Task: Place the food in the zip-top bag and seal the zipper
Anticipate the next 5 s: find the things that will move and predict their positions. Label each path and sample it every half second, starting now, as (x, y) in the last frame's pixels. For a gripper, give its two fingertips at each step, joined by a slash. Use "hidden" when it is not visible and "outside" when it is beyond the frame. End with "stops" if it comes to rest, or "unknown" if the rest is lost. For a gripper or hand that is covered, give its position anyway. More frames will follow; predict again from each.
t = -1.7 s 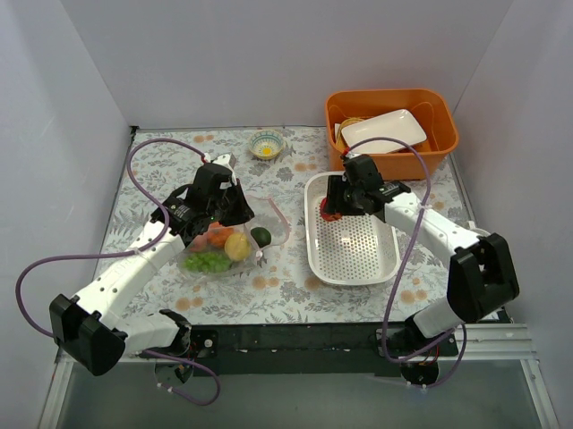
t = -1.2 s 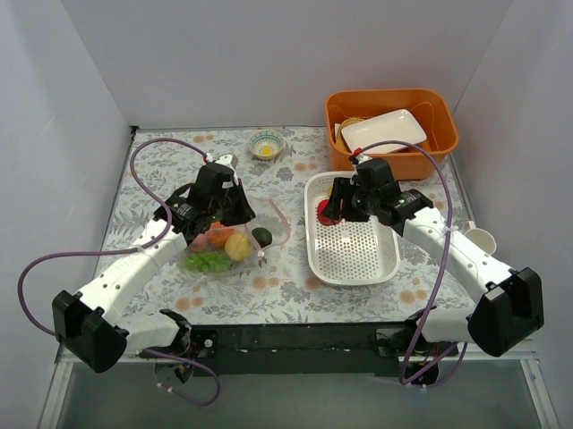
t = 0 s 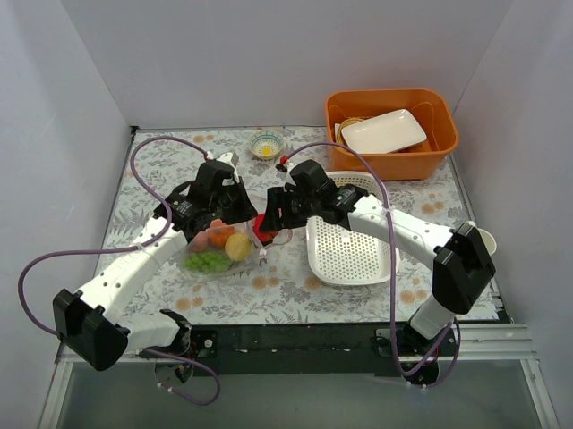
clear zip-top bag: (234, 236) (234, 235) (234, 235) (239, 242) (244, 249) (245, 250) (245, 250) (245, 250) (245, 250) (248, 244) (250, 236)
red pepper: (265, 226) (262, 221) (260, 215) hidden hidden hidden hidden hidden (278, 231) (274, 226) (271, 221)
round yellow fruit: (238, 247) (238, 246) (237, 246) (241, 247) (244, 248) (244, 248) (244, 248) (244, 248) (244, 248) (248, 245) (253, 242)
green grapes: (208, 262) (207, 262) (207, 262) (210, 262) (212, 263) (214, 263) (215, 263) (215, 263) (216, 263) (220, 261) (224, 258)
dark green avocado: (262, 238) (262, 237) (262, 236) (268, 243) (275, 250) (277, 253) (278, 253) (278, 253) (278, 253) (280, 247) (282, 239)
orange fruit: (221, 234) (221, 234) (220, 234) hidden hidden hidden hidden hidden hidden hidden (235, 228)
robot's left gripper: (256, 213)/(257, 213) (248, 210)/(251, 209) (241, 205)/(244, 204) (243, 206)/(250, 204) (271, 227)/(288, 226) (281, 246)/(299, 246) (288, 239)/(306, 240) (284, 237)/(300, 237) (289, 239)/(303, 240) (290, 236)/(292, 236) (271, 210)/(273, 210)
robot's right gripper: (261, 228)/(275, 226) (248, 225)/(268, 220) (274, 209)/(293, 206) (290, 229)/(308, 227) (339, 197)/(366, 202) (343, 207)/(370, 212) (342, 208)/(369, 213) (343, 209)/(370, 214) (343, 210)/(369, 215) (339, 211)/(365, 216) (314, 223)/(334, 226)

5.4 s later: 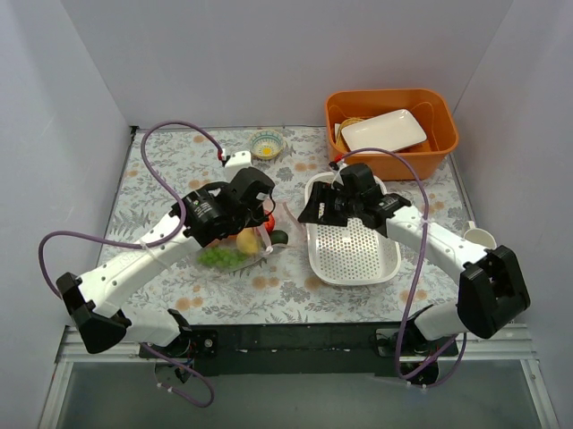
clear zip-top bag: (247, 235) (247, 235) (247, 235) (248, 234) (249, 232) (232, 223) (196, 210) (205, 221) (225, 232) stops
red pepper: (264, 222) (265, 222) (266, 222) (267, 222) hidden hidden (204, 192) (216, 208) (239, 223) stops
round yellow fruit: (249, 241) (249, 241) (250, 241) (250, 240) (249, 239) (229, 230) (188, 215) (196, 228) (217, 238) stops
green grapes: (221, 257) (221, 257) (223, 257) (225, 257) (228, 257) (215, 249) (186, 235) (189, 246) (204, 255) stops
dark green avocado: (277, 239) (278, 239) (278, 239) (274, 241) (271, 241) (250, 228) (210, 210) (222, 228) (243, 240) stops
orange fruit: (232, 228) (232, 228) (232, 228) hidden hidden hidden hidden hidden (214, 223) stops
pink peach: (211, 238) (211, 238) (211, 238) hidden hidden hidden hidden hidden (198, 232) stops
robot's left gripper: (256, 211)/(258, 211) (261, 211)/(263, 210) (264, 210)/(266, 209) (260, 211)/(286, 208) (274, 216)/(286, 215) (244, 193)/(246, 192) (187, 165)/(189, 164) (218, 215)/(220, 214) (237, 209)/(239, 208) (243, 207)/(245, 206) (243, 208)/(245, 207)
robot's right gripper: (299, 218)/(317, 221) (298, 219)/(316, 220) (302, 232)/(302, 232) (291, 227)/(291, 227) (292, 224)/(292, 224) (271, 199)/(271, 199) (213, 195)/(213, 195) (260, 234)/(261, 234) (291, 199)/(320, 198) (333, 198)/(359, 193) (330, 202)/(352, 191)

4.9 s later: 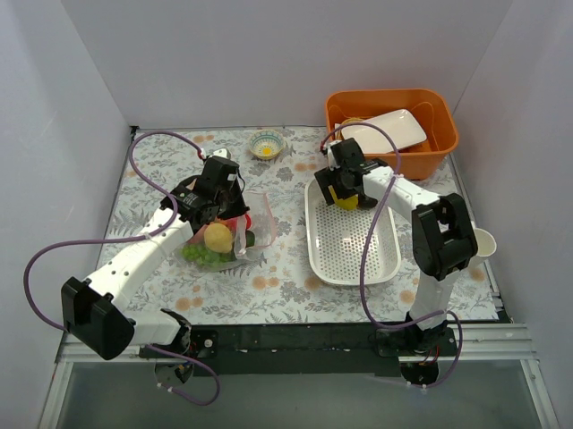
yellow star fruit: (343, 198) (340, 200) (338, 201) (331, 199) (306, 204) (275, 224) (257, 224) (250, 233) stops
robot's right gripper: (330, 200)/(353, 189) (331, 204)/(345, 197) (331, 206)/(343, 201) (326, 198)/(339, 194) (300, 208)/(313, 205) (269, 228)/(280, 224) (250, 223)/(264, 219) (277, 196)/(305, 189) (343, 197)/(371, 199) (349, 197)/(375, 196) (350, 202)/(367, 200)

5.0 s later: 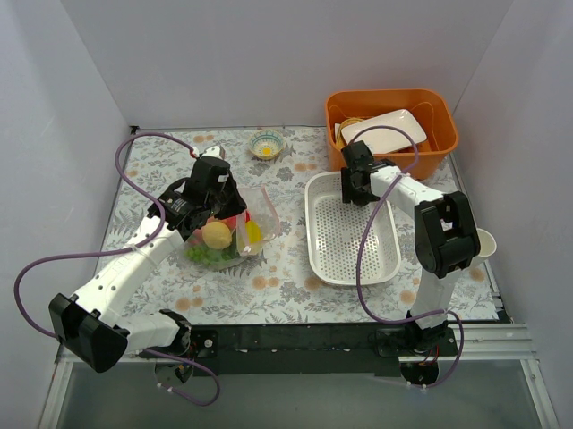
dark purple round fruit: (361, 197) (359, 196) (358, 197) (356, 200) (354, 206) (354, 207) (352, 208) (344, 207) (316, 215) (267, 220) (263, 233)
robot's right gripper: (350, 202)/(367, 200) (346, 193)/(369, 192) (348, 200)/(368, 199) (347, 203)/(369, 202) (345, 198)/(369, 196) (345, 204)/(362, 203) (344, 203)/(361, 203) (339, 202)/(355, 202) (308, 217)/(322, 216) (257, 218)/(271, 214) (264, 211)/(289, 203)

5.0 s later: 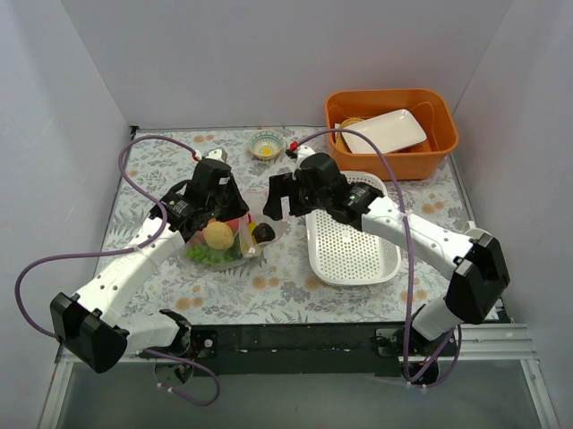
red pepper: (240, 220) (240, 220) (238, 220) (241, 216) (245, 212) (246, 210) (246, 210) (247, 210) stops
round yellow fruit: (218, 235) (218, 235) (218, 235) (220, 233) (222, 230) (223, 229) (223, 229) (224, 228) stops
green grapes: (209, 255) (209, 255) (209, 255) (215, 254) (221, 253) (224, 252) (224, 252) (224, 251) stops
dark green avocado: (239, 243) (239, 243) (238, 243) (240, 239) (241, 235) (242, 232) (242, 232) (243, 232) stops
orange fruit: (215, 221) (215, 221) (215, 221) (220, 218) (225, 215) (227, 214) stops
pink peach: (199, 231) (199, 231) (199, 231) (202, 228) (204, 225) (206, 223) stops
robot's left gripper: (246, 207)/(247, 207) (246, 207)/(247, 207) (249, 210)/(250, 210) (257, 226)/(277, 223) (231, 230)/(256, 217) (237, 266)/(249, 248) (247, 265)/(253, 252) (252, 257)/(256, 249) (248, 262)/(255, 249) (248, 272)/(255, 259) (254, 260)/(259, 249)
robot's right gripper: (264, 210)/(289, 203) (271, 218)/(284, 215) (270, 218)/(270, 218) (264, 208)/(264, 208) (269, 206)/(269, 206) (272, 205)/(272, 205) (272, 205)/(272, 205) (273, 207)/(273, 207) stops

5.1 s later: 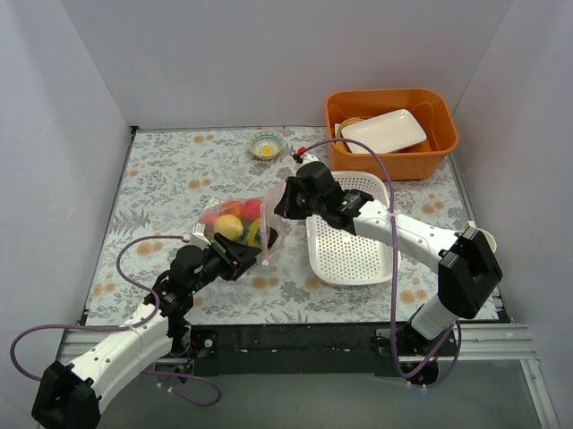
robot's left gripper: (255, 258)/(260, 249) (258, 253)/(259, 252) (253, 263)/(258, 251) (257, 260)/(262, 248) (262, 256)/(265, 250) (265, 253)/(265, 252) (262, 251)/(265, 245) (262, 256)/(265, 250) (264, 250)/(267, 246) (266, 254)/(269, 252) (270, 254)/(270, 254)

